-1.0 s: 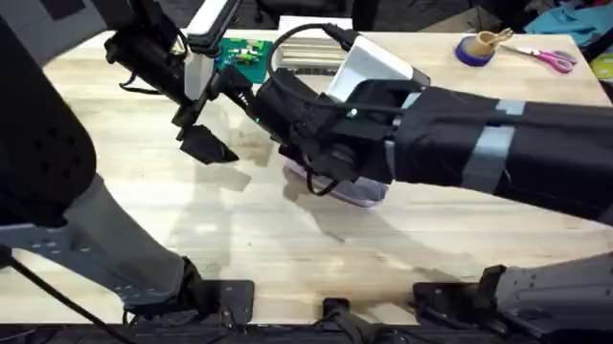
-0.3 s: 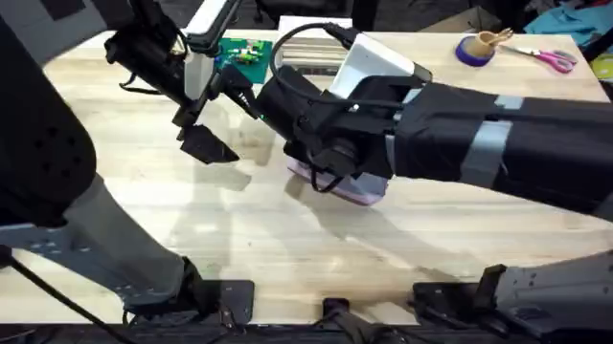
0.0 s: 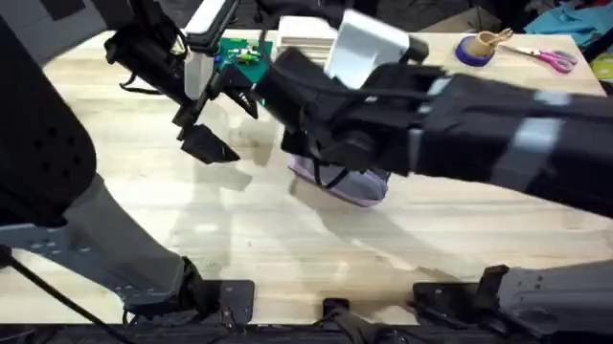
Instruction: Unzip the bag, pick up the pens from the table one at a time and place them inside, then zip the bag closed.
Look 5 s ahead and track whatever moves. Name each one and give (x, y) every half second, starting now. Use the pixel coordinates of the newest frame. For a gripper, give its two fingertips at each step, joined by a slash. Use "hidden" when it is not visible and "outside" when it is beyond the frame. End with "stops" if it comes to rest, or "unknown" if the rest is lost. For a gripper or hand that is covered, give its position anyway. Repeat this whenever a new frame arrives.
robot's right gripper: (308, 134)/(308, 134) (291, 129)/(299, 128) (269, 144)/(321, 152) (263, 141)/(310, 158) (266, 137)/(310, 154) (270, 125)/(311, 143) (276, 121)/(314, 131) (283, 130)/(313, 136) (292, 138)/(323, 146) (295, 135)/(316, 142) (302, 136)/(309, 138)

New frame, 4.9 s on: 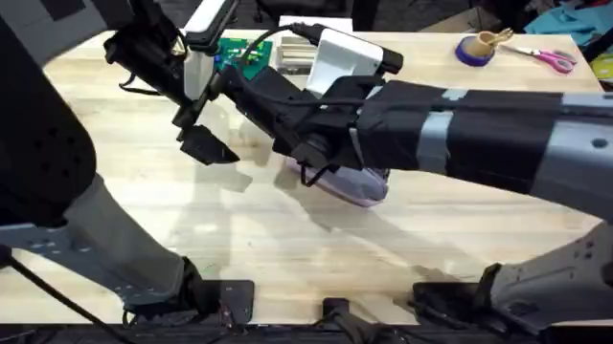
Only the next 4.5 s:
purple and gray zippered pencil bag: (338, 169) (338, 169) (339, 170) (339, 170) (339, 170) (341, 166) (346, 160) stops
robot's left gripper: (259, 117)/(244, 156) (259, 117)/(244, 156) (263, 113)/(250, 152) (291, 111)/(278, 150) (305, 133)/(304, 137) (308, 133)/(308, 133) (308, 134)/(308, 135) (311, 136)/(311, 136) (311, 127)/(305, 143) (311, 118)/(299, 154)
robot's right gripper: (302, 136)/(310, 138) (305, 137)/(305, 137) (301, 128)/(301, 128) (298, 131)/(298, 131) (301, 130)/(301, 130) (363, 137)/(363, 137) (409, 140)/(409, 141) (416, 155)/(416, 155) (395, 125)/(447, 133) (399, 127)/(453, 115)

